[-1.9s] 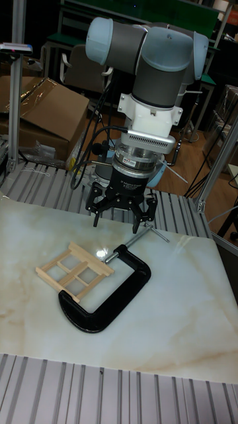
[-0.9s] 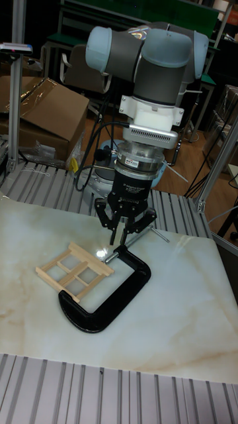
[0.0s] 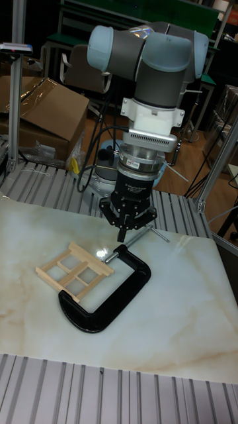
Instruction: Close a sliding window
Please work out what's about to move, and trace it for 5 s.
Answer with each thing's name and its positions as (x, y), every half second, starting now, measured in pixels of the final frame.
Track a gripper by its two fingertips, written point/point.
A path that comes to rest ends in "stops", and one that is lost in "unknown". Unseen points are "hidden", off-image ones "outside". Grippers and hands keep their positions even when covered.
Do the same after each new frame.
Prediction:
black two-finger gripper: (119, 241)/(122, 242) (122, 239)/(125, 240) (121, 239)/(123, 239) (119, 238)/(121, 238) (114, 235)/(117, 236) (110, 233)/(113, 233) (106, 230)/(108, 231) (106, 230)/(109, 230) (107, 228)/(110, 228) (105, 226)/(107, 226) (99, 223)/(102, 224)

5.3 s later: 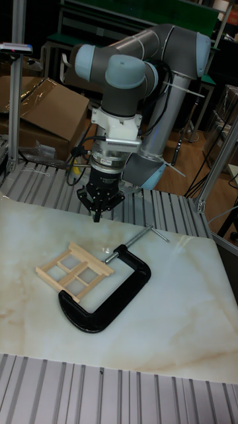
black two-finger gripper: (95, 222)/(98, 222) (93, 219)/(96, 220) (89, 227)/(92, 227) (86, 239)/(89, 239) (78, 248)/(81, 248) (72, 256)/(75, 256) (70, 259)/(72, 259) (67, 262)/(70, 262) (67, 264)/(70, 263) (67, 266)/(69, 265) (66, 267)/(69, 266)

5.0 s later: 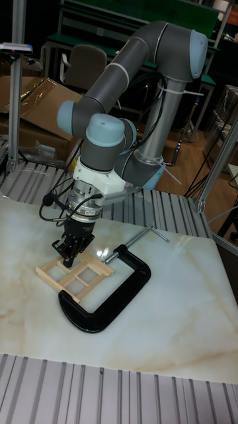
black two-finger gripper: (66, 267)/(69, 266) (66, 267)/(68, 266) (65, 268)/(68, 267) (64, 268)/(67, 267) (63, 267)/(66, 266) (66, 266)/(68, 266) (66, 267)/(69, 266) (67, 268)/(69, 267) (67, 269)/(70, 268) (66, 270)/(68, 269) (64, 271)/(67, 270)

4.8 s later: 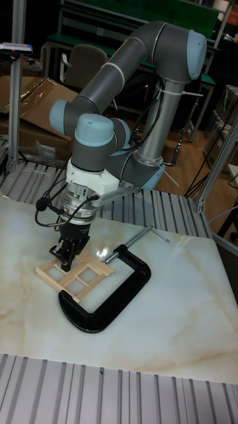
black two-finger gripper: (65, 271)/(67, 270) (64, 272)/(66, 271) (64, 271)/(66, 270) (68, 262)/(70, 261) (72, 254)/(74, 253) (70, 256)/(73, 255) (67, 261)/(70, 259) (66, 265)/(69, 264) (65, 268)/(68, 267) (64, 272)/(66, 271) (63, 273)/(65, 271)

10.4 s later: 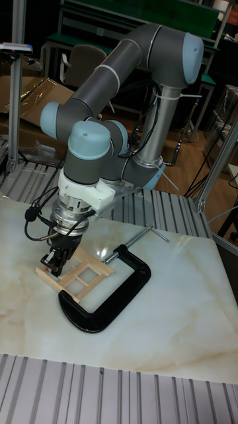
wooden sliding window pane: (62, 268) (62, 268) (62, 268) (62, 268) (62, 269) (61, 269) (59, 270) (58, 272) stops

